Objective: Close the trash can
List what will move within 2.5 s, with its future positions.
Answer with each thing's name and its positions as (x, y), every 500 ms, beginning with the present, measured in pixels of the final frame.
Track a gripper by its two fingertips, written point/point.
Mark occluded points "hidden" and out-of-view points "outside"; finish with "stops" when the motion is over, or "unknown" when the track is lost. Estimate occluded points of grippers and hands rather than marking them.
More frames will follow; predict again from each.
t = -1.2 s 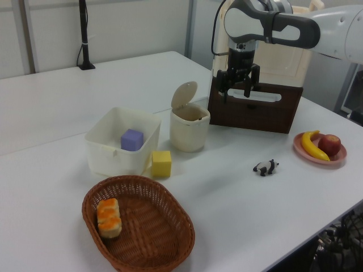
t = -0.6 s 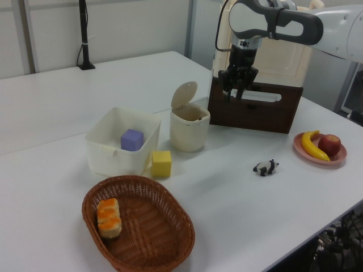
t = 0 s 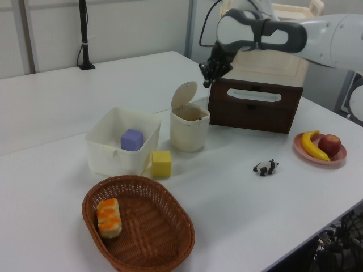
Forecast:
cream trash can lid: (184, 95) (184, 95) (185, 95) (188, 103) (190, 111) (190, 112)
gripper: (206, 86)/(206, 86) (190, 74)/(190, 74) (181, 82)/(180, 82) (193, 98)/(193, 98) (191, 115)/(191, 115) (194, 112)/(193, 112)

